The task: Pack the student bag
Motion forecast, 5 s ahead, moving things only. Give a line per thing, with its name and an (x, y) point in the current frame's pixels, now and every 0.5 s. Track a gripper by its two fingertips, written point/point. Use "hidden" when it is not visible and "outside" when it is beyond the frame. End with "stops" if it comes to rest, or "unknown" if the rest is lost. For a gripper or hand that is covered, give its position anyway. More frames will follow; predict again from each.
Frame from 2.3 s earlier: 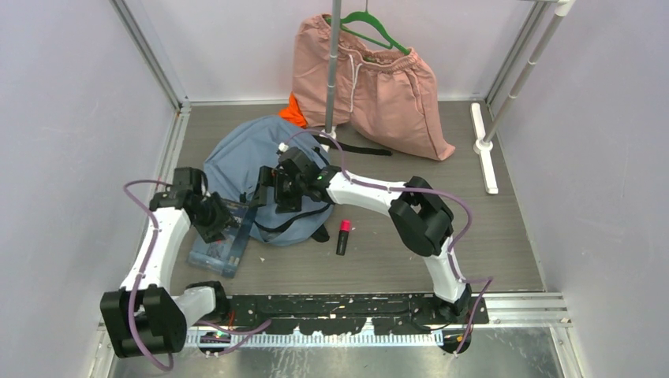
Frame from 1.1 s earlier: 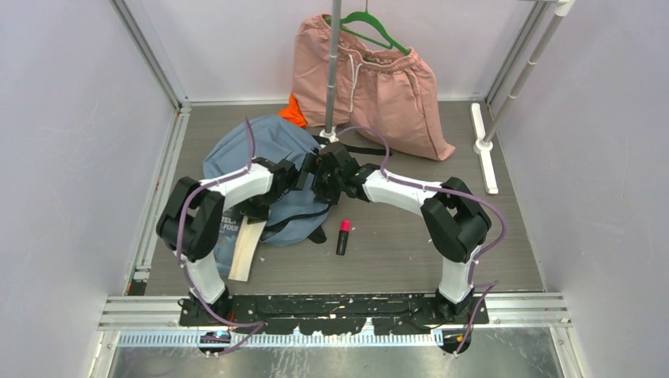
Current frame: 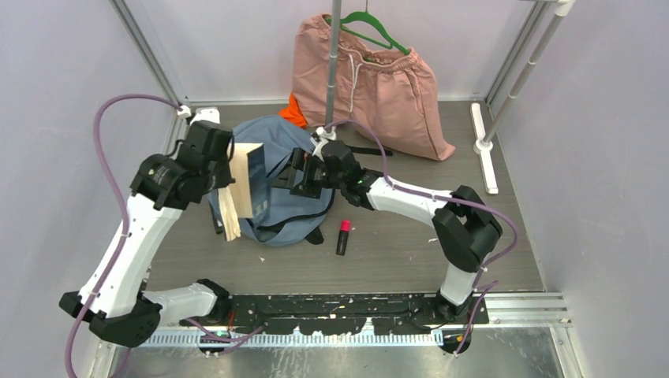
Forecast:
blue Nineteen Eighty-Four book: (240, 189) (255, 189) (264, 189) (278, 193) (288, 191) (298, 190) (310, 171) (313, 170) (311, 173) (303, 164) (295, 157)
robot's left gripper: (220, 173)/(223, 173) (232, 173)/(235, 173) (237, 176)/(239, 176) (270, 176)/(272, 175) (278, 169)/(280, 169) (275, 169)/(288, 163) (250, 160)/(276, 149) (293, 175)/(300, 166) (299, 159)/(299, 157) (279, 150)/(280, 147) (274, 147)/(275, 144)
robot's right gripper: (269, 185)/(289, 192) (262, 177)/(278, 177) (267, 187)/(271, 188) (277, 191)/(292, 191) (273, 208)/(295, 201) (288, 202)/(293, 201) (335, 172)/(339, 172) (329, 180)/(327, 181) (334, 185)/(326, 192) (337, 160)/(333, 173) (317, 170)/(315, 181)

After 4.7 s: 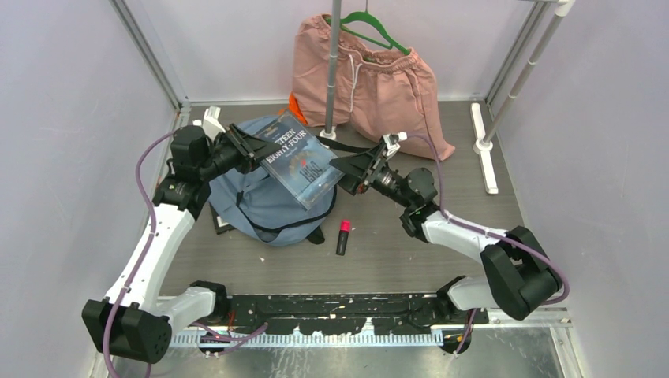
blue Nineteen Eighty-Four book: (299, 160) (293, 156) (314, 156) (375, 180) (398, 191) (394, 192) (386, 193) (381, 192) (357, 191) (309, 197) (294, 176)
robot's left gripper: (277, 148)/(279, 145) (271, 150)/(272, 146) (265, 155)/(270, 144) (291, 192)/(314, 197) (300, 206)/(316, 222) (301, 215)/(306, 221) (297, 201)/(298, 202) (299, 202)/(300, 202) (274, 165)/(275, 165) (269, 148)/(270, 148) (273, 150)/(274, 150)
robot's right gripper: (330, 161)/(327, 173) (311, 169)/(309, 178) (316, 165)/(315, 168) (387, 189)/(390, 192) (406, 196)/(409, 199) (404, 197)/(407, 200) (396, 196)/(399, 200) (395, 196)/(398, 199) (378, 191)/(381, 193) (329, 201)/(332, 203) (310, 176)/(313, 179)

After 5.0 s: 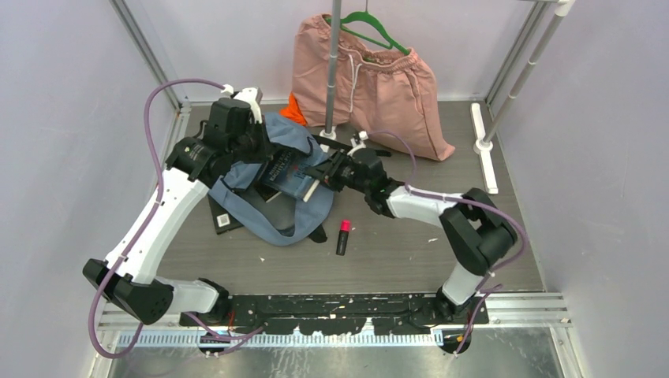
blue backpack: (272, 180) (271, 180) (271, 180) (271, 181) (272, 181) (270, 180) (289, 187) (296, 195) (270, 172) (237, 166) (225, 179)
blue Nineteen Eighty-Four book: (293, 174) (283, 176) (276, 179) (270, 183) (270, 183) (269, 184) (287, 194) (292, 204) (263, 183) (232, 175) (218, 185)
black book with gold emblem: (247, 204) (247, 204) (247, 204) (247, 204) (247, 204) (247, 204) (258, 215) stops
orange cloth: (290, 127) (290, 127) (290, 127) (290, 127) (290, 127) (290, 127) (291, 137) (292, 143) (293, 150) stops
robot's left gripper: (274, 150)/(275, 150) (275, 147)/(276, 146) (277, 149)/(278, 149) (277, 148)/(277, 148) (280, 154)/(281, 154) (279, 153)/(280, 153) (281, 130)/(282, 130) (284, 137)/(284, 137) (256, 110)/(257, 110) (197, 102)/(198, 102) (183, 118)/(184, 117)
robot's right gripper: (305, 172)/(308, 175) (271, 169)/(275, 172) (277, 178)/(298, 190) (320, 198)/(347, 202) (321, 202)/(344, 209) (321, 200)/(322, 201) (334, 195)/(335, 195) (333, 226)/(334, 225) (299, 208)/(300, 208) (252, 190)/(252, 189) (262, 217)/(282, 208)

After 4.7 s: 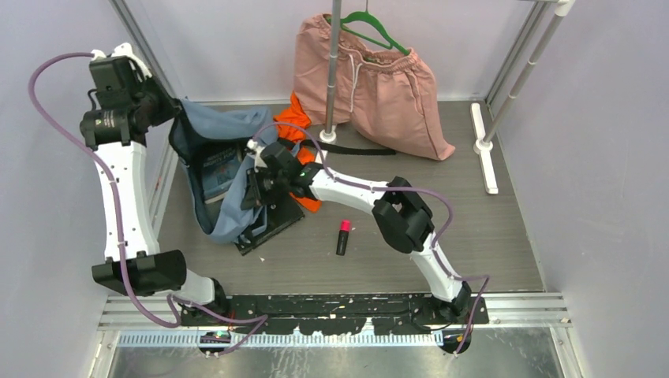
blue backpack: (224, 168) (226, 186) (228, 191) (228, 191) (228, 191) (226, 190) stops
blue Nineteen Eighty-Four book: (222, 175) (216, 191) (215, 197) hidden hidden hidden hidden hidden hidden hidden hidden
black book with gold emblem: (261, 218) (261, 218) (261, 218) (261, 218) (261, 218) (261, 218) (261, 219) (258, 220) (267, 221) (297, 218) (323, 216)
robot's left gripper: (178, 105)/(179, 104) (190, 129)/(191, 129) (202, 159)/(203, 159) (232, 166)/(257, 162) (286, 220)/(301, 223) (278, 222)/(289, 222) (271, 225)/(279, 224) (276, 221)/(283, 220) (263, 216)/(271, 214) (262, 214)/(271, 212) (286, 209)/(296, 207)
robot's right gripper: (243, 208)/(245, 207) (294, 202)/(316, 198) (293, 215)/(309, 219) (292, 209)/(307, 214) (296, 209)/(308, 213) (296, 209)/(304, 212) (292, 209)/(299, 212) (294, 213)/(294, 213) (295, 223)/(295, 223) (335, 224)/(335, 224) (361, 201)/(377, 207)

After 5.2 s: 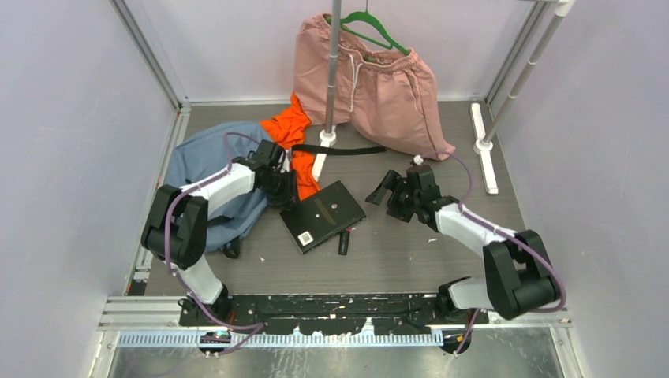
black book with gold emblem: (323, 216) (327, 214) (331, 208) (341, 203) (344, 202) (343, 199) (327, 178) (299, 143) (303, 132) (304, 122) (305, 113)
robot's left gripper: (291, 209)/(301, 207) (303, 206)/(312, 203) (308, 205)/(318, 203) (311, 203)/(333, 215) (335, 213)/(357, 233) (341, 207)/(346, 211) (317, 194)/(320, 195) (277, 144)/(280, 143) (294, 133)/(296, 132) (285, 128)/(287, 126) (291, 122)/(293, 121)
robot's right gripper: (367, 200)/(386, 211) (354, 202)/(361, 215) (356, 204)/(358, 208) (367, 179)/(371, 182) (363, 183)/(368, 187) (363, 181)/(367, 185) (360, 151)/(381, 168) (353, 157)/(363, 172) (340, 143)/(335, 153) (347, 145)/(348, 158) (330, 143)/(326, 151)

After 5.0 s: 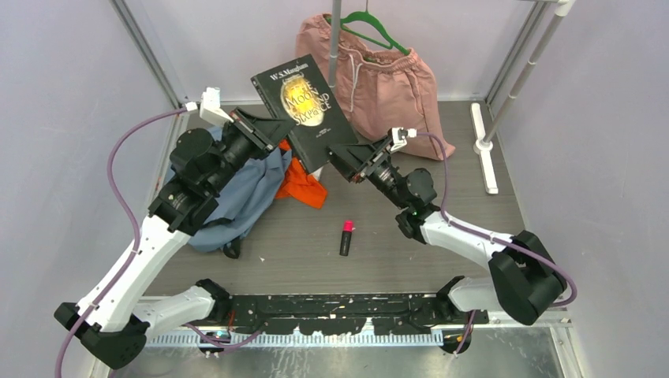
blue backpack: (224, 185) (224, 185) (224, 185) (224, 185) (228, 188) (247, 203) (258, 211) (259, 211) (262, 212) stops
black book with gold emblem: (305, 113) (297, 110) (305, 129) (350, 163) (353, 173) (337, 171) (305, 194) (295, 211) (273, 212) hidden hidden
robot's left gripper: (291, 121)/(292, 120) (281, 126)/(283, 124) (242, 142)/(262, 128) (225, 189)/(257, 191) (222, 215)/(243, 219) (238, 171)/(238, 171) (247, 156)/(247, 156) (246, 156)/(247, 156) (257, 161)/(258, 161) stops
robot's right gripper: (330, 145)/(327, 154) (320, 135)/(317, 137) (327, 144)/(327, 147) (370, 174)/(373, 176) (370, 179)/(373, 182) (367, 180)/(370, 183) (323, 198)/(325, 200) (317, 207)/(320, 209) (286, 207)/(290, 209) (250, 203)/(268, 211) (269, 199)/(292, 200)

